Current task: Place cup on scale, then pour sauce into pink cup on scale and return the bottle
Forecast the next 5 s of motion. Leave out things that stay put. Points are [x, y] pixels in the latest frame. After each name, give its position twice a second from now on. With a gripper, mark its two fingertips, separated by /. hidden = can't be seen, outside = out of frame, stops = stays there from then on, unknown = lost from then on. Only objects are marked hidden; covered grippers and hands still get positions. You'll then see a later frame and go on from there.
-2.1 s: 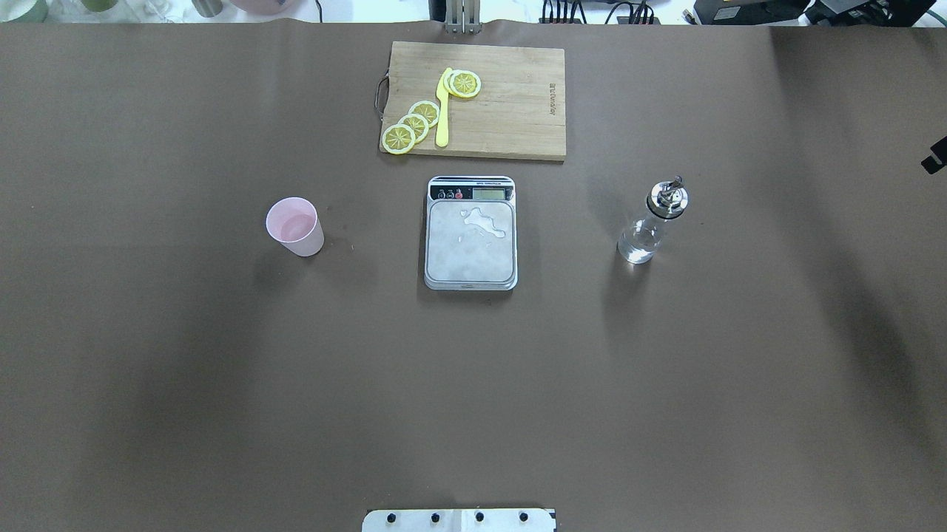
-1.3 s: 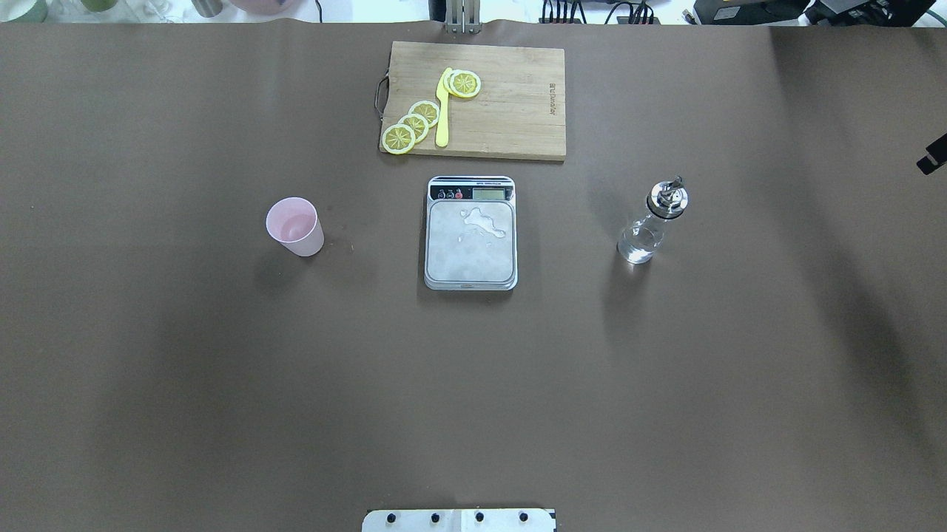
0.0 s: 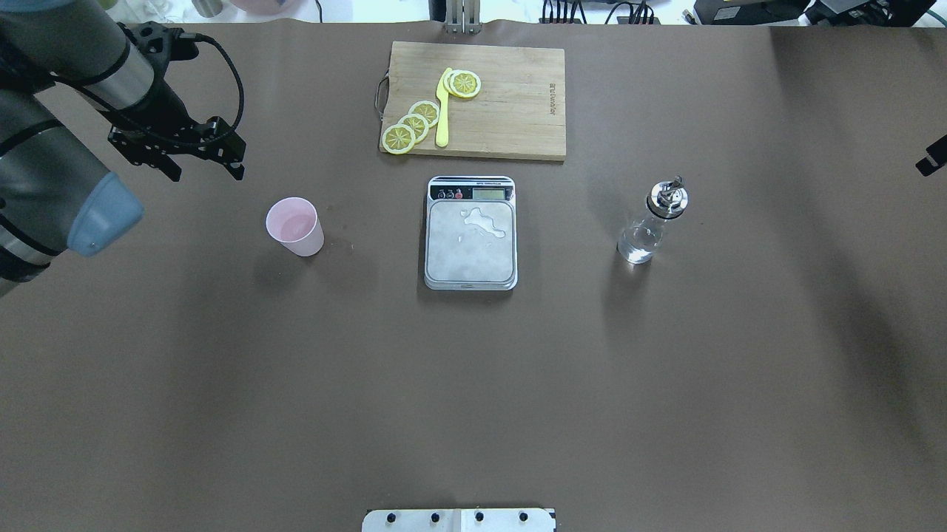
pink plastic cup: [296, 226] [296, 226] [296, 226] [296, 226] [297, 226] [300, 229] [312, 211] [362, 190] [430, 206] [467, 227] [477, 231]
robot's left gripper: [184, 178]/[241, 177] [233, 204]/[283, 203] [261, 221]/[292, 220] [273, 229]/[295, 230] [273, 231]/[291, 232] [278, 231]/[285, 231] [292, 214]/[293, 214] [336, 185]/[338, 184] [404, 210]/[406, 209] [449, 236]/[450, 235] [457, 235]/[459, 235]
robot's right gripper: [923, 171]/outside [921, 173]/outside [920, 171]/outside [920, 171]/outside [920, 170]/outside [921, 170]/outside [921, 171]/outside [923, 173]/outside [926, 169]/outside [904, 159]/outside [864, 166]/[909, 134]

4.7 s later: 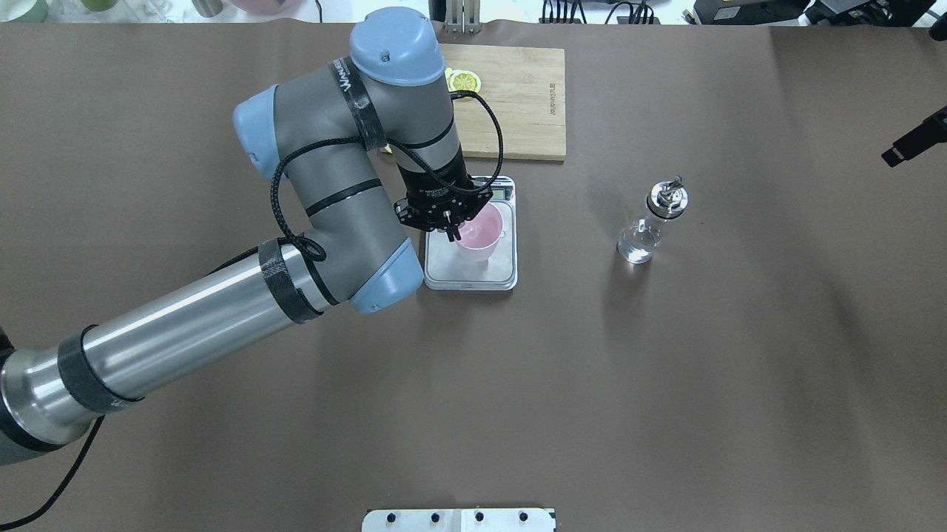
robot's left gripper: [456, 235]/[457, 235] [455, 235]/[457, 234] [455, 233]/[457, 233] [437, 219]/[474, 211] [370, 190]/[428, 175] [310, 151]/[372, 139] [272, 132]/[334, 122] [253, 127]/[314, 117] stops
robot's right gripper: [887, 161]/[935, 132] [847, 170]/[890, 137] [827, 180]/[866, 147] [817, 186]/[854, 151] [802, 186]/[835, 147] [776, 184]/[806, 145] [738, 192]/[768, 160] [705, 209]/[738, 177] [697, 249]/[734, 213] [677, 258]/[720, 224] [663, 264]/[708, 233]

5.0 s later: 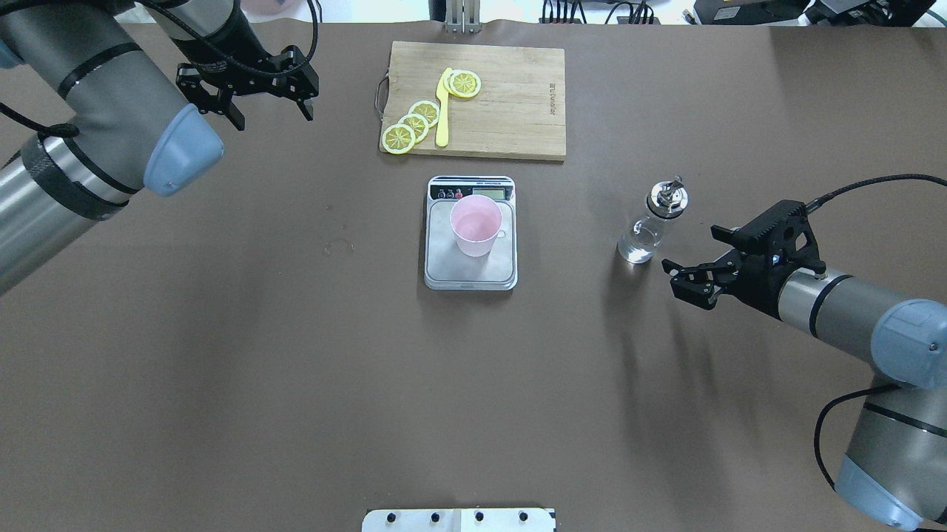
glass bottle with metal spout: [651, 223] [651, 223] [651, 223] [651, 223] [651, 223] [651, 223] [653, 220] [652, 218] [648, 212] [649, 182] [650, 162]
robot's left gripper: [248, 127]/[310, 117] [245, 129]/[307, 120] [245, 130]/[307, 121] [246, 132]/[307, 122] [246, 132]/[308, 123] [247, 133]/[309, 124] [248, 133]/[310, 124] [248, 133]/[310, 124] [248, 133]/[309, 124] [243, 133]/[304, 125] [180, 118]/[241, 118]
robot's right gripper: [663, 264]/[707, 234] [650, 267]/[692, 238] [640, 261]/[680, 232] [641, 256]/[681, 228] [636, 252]/[674, 226] [630, 247]/[665, 224] [633, 238]/[667, 215] [624, 228]/[658, 206] [620, 220]/[650, 201] [616, 193]/[647, 174] [627, 175]/[661, 149]

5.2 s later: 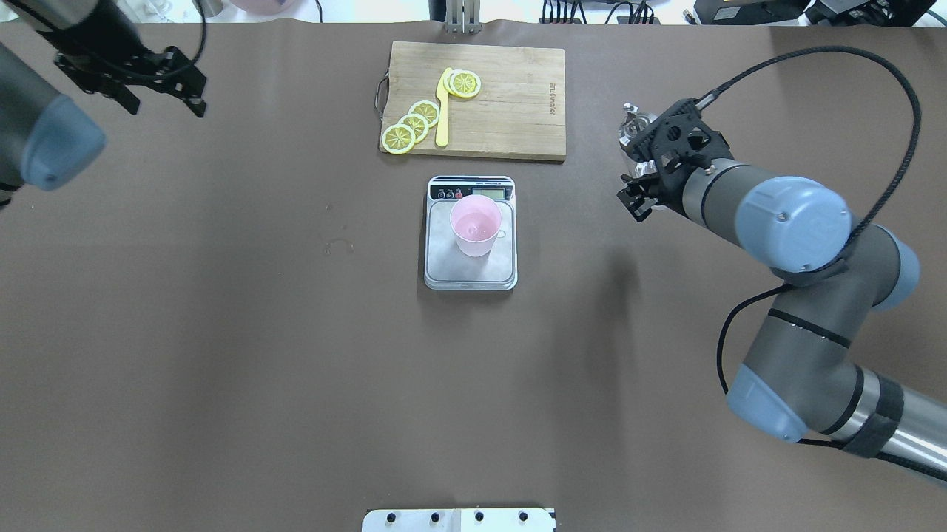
glass bottle with metal spout: [651, 160] [622, 166] [606, 167] [594, 164] [586, 165] [588, 164] [591, 161] stops
robot's left gripper: [143, 112]/[203, 115] [40, 107]/[95, 118] outside/[34, 131] outside/[17, 136] outside/[15, 138] stops
robot's right gripper: [625, 178]/[658, 150] [609, 186]/[637, 151] [603, 188]/[622, 148] [597, 182]/[609, 141] [593, 181]/[600, 141] [595, 183]/[599, 143] [609, 176]/[610, 135] [606, 170]/[606, 129] stops

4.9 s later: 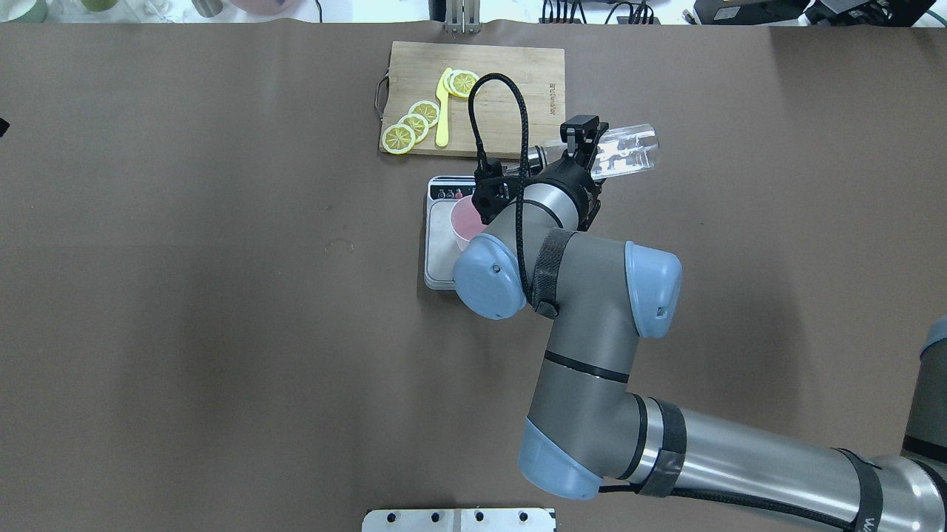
glass bottle with metal spout: [592, 157] [593, 157] [589, 158] [596, 164] [613, 163] [642, 161] [660, 182] [670, 201] [666, 217] [665, 226] [666, 230]
robot's left gripper: outside/[9, 136] outside/[10, 136] outside/[11, 132] outside/[10, 126] outside/[16, 116] outside/[28, 104] outside/[35, 95] stops
robot's right gripper: [602, 169]/[601, 127] [602, 169]/[602, 128] [597, 173]/[601, 130] [581, 192]/[602, 151] [591, 177]/[629, 147] [616, 174]/[656, 156] [633, 196]/[671, 185] [643, 213]/[678, 203] [639, 226]/[674, 215] [632, 231]/[676, 216] [629, 233]/[678, 216]

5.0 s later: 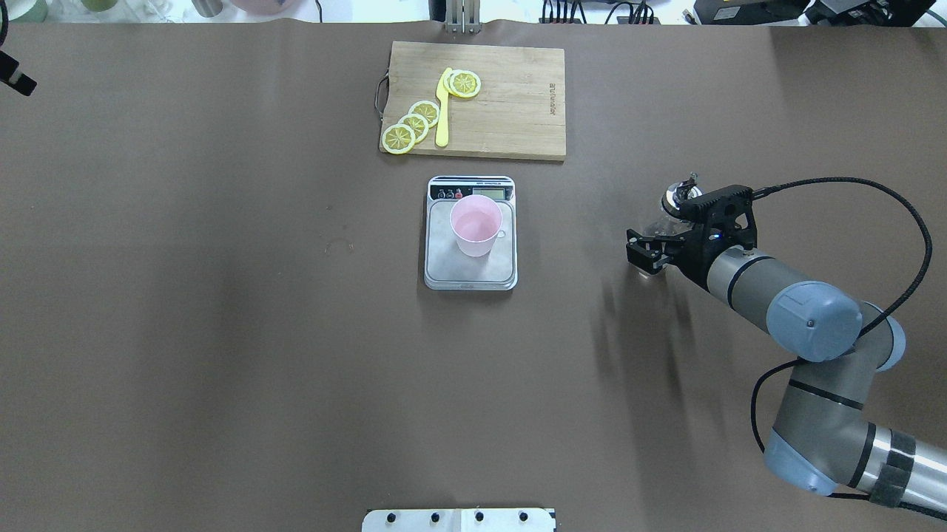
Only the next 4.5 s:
robot's left gripper: outside/[36, 95] outside/[37, 94] outside/[37, 94] outside/[37, 94] outside/[36, 95] outside/[28, 101] outside outside outside outside
robot's right gripper: [629, 233]/[679, 217] [635, 245]/[685, 228] [648, 268]/[698, 250] [677, 294]/[727, 276] [730, 279]/[780, 263] [812, 224]/[861, 218] [865, 153]/[925, 147] [919, 120]/outside outside outside

